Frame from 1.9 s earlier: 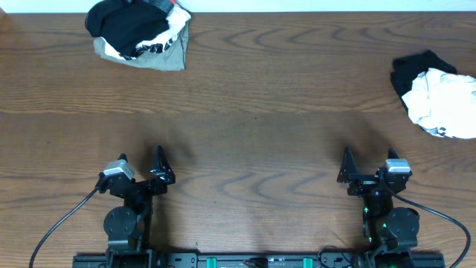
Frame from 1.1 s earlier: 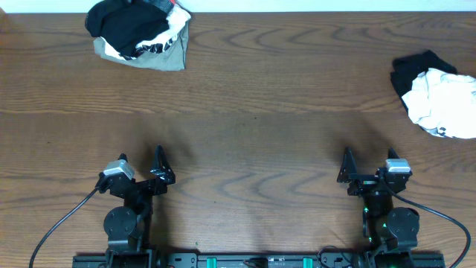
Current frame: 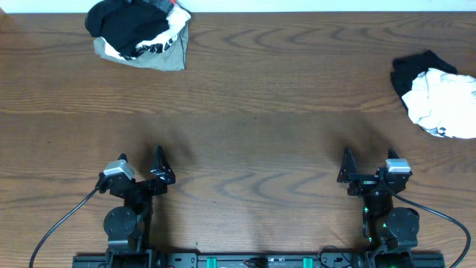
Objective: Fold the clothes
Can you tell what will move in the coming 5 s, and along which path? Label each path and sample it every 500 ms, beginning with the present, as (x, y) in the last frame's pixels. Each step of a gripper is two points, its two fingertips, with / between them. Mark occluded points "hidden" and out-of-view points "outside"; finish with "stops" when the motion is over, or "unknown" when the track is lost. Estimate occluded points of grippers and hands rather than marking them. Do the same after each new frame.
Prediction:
white printed T-shirt: (444, 103) (444, 103) (444, 103) (444, 103) (444, 103) (444, 103) (444, 104) (432, 103) (374, 93) (315, 83) (259, 81)
robot's right gripper: (348, 147)/(388, 148) (343, 148)/(382, 148) (324, 157)/(350, 145) (364, 133)/(409, 136) (416, 86)/(461, 103) (446, 79)/outside (439, 94)/(467, 110) (451, 101)/(451, 101) outside (382, 26)/(382, 26) (282, 41)/(282, 41)

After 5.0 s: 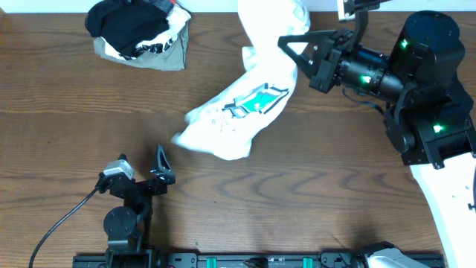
white printed T-shirt: (257, 83) (295, 92) (374, 106) (368, 115) (296, 121) (285, 121) (285, 121) (285, 121) (283, 123) (260, 137) (247, 146)
robot's right gripper: (283, 40)/(283, 40) (341, 24)/(341, 24) (459, 51)/(459, 51) (361, 67)/(361, 67) (227, 94)/(241, 99) (248, 74)/(278, 78) (257, 90)/(278, 87) (252, 110)/(267, 108) (250, 113)/(250, 113) (207, 133)/(207, 133) (194, 154)/(208, 149)

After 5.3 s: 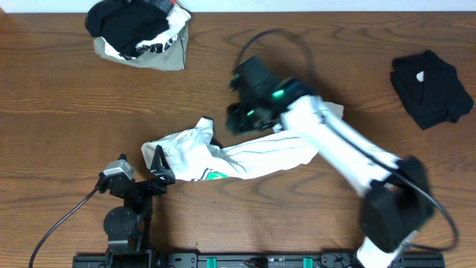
robot's left gripper: (127, 155)/(161, 146) (127, 155)/(161, 146) (127, 155)/(161, 146) (129, 155)/(162, 146) (136, 155)/(168, 148) (137, 156)/(169, 148) (139, 155)/(170, 148) (163, 154)/(190, 155) (168, 140)/(194, 149) (155, 133)/(185, 121) (178, 133)/(212, 123)
robot's right gripper: (231, 123)/(246, 121) (288, 118)/(327, 118) (316, 102)/(352, 110) (312, 104)/(339, 115) (312, 111)/(334, 123) (315, 113)/(335, 125) (324, 120)/(324, 120) stops

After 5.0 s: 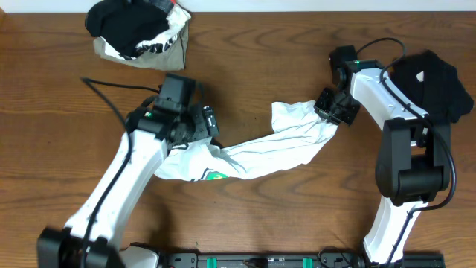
white printed T-shirt: (244, 149) (244, 149) (244, 150) (246, 146) (246, 143) (242, 139) (269, 151) (303, 160) stops
robot's left gripper: (178, 133)/(212, 123) (189, 139)/(204, 135) (183, 156)/(210, 147) (197, 151)/(198, 151) (195, 126)/(196, 126) (175, 135)/(176, 134) (164, 137)/(169, 136) (170, 109)/(187, 104) (200, 132)/(228, 122) (237, 138)/(260, 118) (243, 145)/(263, 118)
robot's right gripper: (325, 119)/(327, 121) (325, 119)/(327, 121) (325, 120)/(328, 121) (326, 121)/(326, 121) (332, 108)/(332, 108) (364, 100)/(364, 100) (409, 112)/(409, 112) (402, 95)/(402, 95) (392, 99)/(393, 100) (391, 100)/(393, 101) (379, 95)/(404, 113)

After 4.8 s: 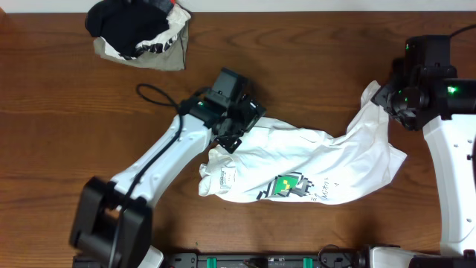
robot's left gripper: (242, 139)/(263, 113) (246, 146)/(264, 118) (249, 144)/(261, 124) (251, 140)/(258, 128) (251, 134)/(252, 133) (250, 130)/(251, 130) (230, 146)/(230, 145) (210, 148)/(211, 147) (210, 151)/(211, 151) stops
robot's right gripper: (381, 95)/(403, 111) (379, 96)/(404, 114) (379, 98)/(404, 116) (374, 106)/(399, 123) (373, 105)/(398, 123) (372, 106)/(396, 124) (367, 110)/(391, 127) (346, 100)/(370, 118) (327, 97)/(351, 112) (338, 83)/(358, 101) (346, 87)/(363, 106)

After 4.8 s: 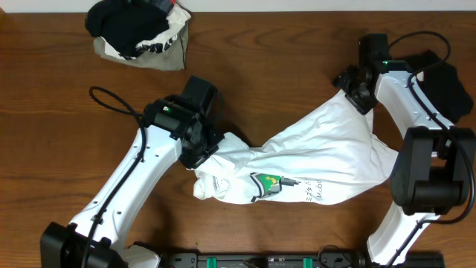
robot's left gripper: (210, 152)/(211, 151) (210, 152)/(211, 151) (210, 152)/(211, 151) (210, 152)/(211, 151) (210, 152)/(211, 151) (210, 152)/(211, 151) (210, 151)/(211, 151) (214, 139)/(214, 139) (208, 131)/(208, 131) (200, 140)/(204, 137) (205, 164)/(231, 141)
robot's right gripper: (340, 85)/(357, 103) (347, 84)/(363, 103) (348, 74)/(363, 93) (346, 79)/(360, 97) (347, 79)/(361, 96) (355, 88)/(371, 104) (362, 97)/(371, 105) (367, 99)/(367, 99) (386, 80)/(386, 80) (421, 91)/(421, 91) (419, 93)/(419, 93)

